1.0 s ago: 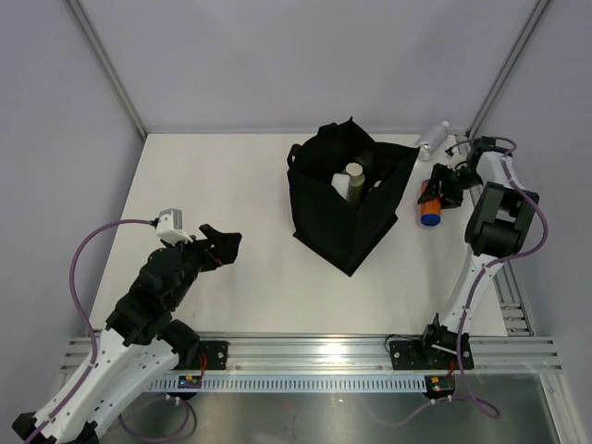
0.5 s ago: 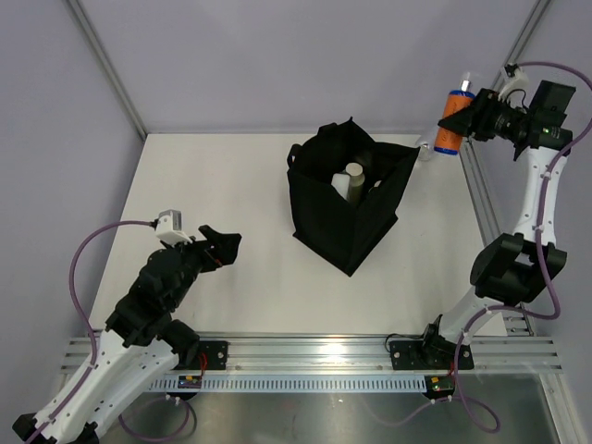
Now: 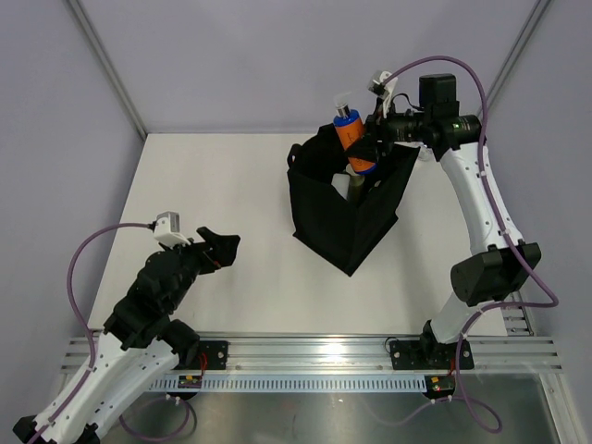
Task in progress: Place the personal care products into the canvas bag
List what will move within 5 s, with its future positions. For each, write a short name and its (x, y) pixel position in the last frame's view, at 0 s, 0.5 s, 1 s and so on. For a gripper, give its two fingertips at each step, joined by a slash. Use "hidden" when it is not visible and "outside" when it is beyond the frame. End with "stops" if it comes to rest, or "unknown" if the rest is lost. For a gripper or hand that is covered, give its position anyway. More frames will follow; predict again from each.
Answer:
orange pump bottle with blue ends: (353, 139) (351, 146) (358, 196) stops
silver bottle with white cap: (432, 140) (432, 140) (432, 140) (432, 140) (432, 140) (432, 140) (432, 141) (434, 146) (440, 182) (447, 209) (449, 218)
robot's left gripper: (210, 242)/(237, 236) (210, 243)/(237, 236) (211, 242)/(237, 236) (211, 243)/(238, 236) (211, 243)/(238, 236) (214, 245)/(241, 237) (220, 244)/(247, 234) (225, 239)/(252, 230) (224, 233)/(251, 227) (215, 241)/(238, 236) (215, 249)/(237, 243)
robot's right gripper: (345, 152)/(353, 137) (342, 158)/(350, 144) (341, 158)/(352, 137) (361, 120)/(380, 112) (423, 103)/(450, 118) (416, 131)/(440, 144) (420, 139)/(436, 157) (423, 142)/(434, 159) (428, 177)/(443, 194) (434, 219)/(461, 226) (441, 221)/(461, 223)

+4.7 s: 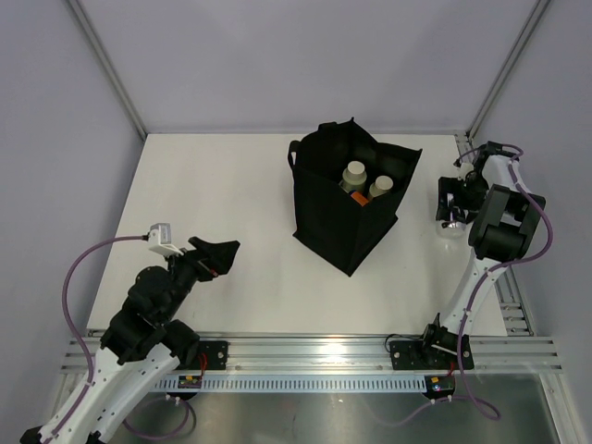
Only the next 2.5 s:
silver bottle with white cap: (451, 216) (448, 219) (446, 179) (427, 150) (378, 141) (361, 163)
robot's right gripper: (437, 219)/(465, 223) (435, 217)/(453, 224) (430, 188)/(437, 202) (446, 132)/(445, 147) (367, 108)/(370, 112) (365, 171)/(378, 165)

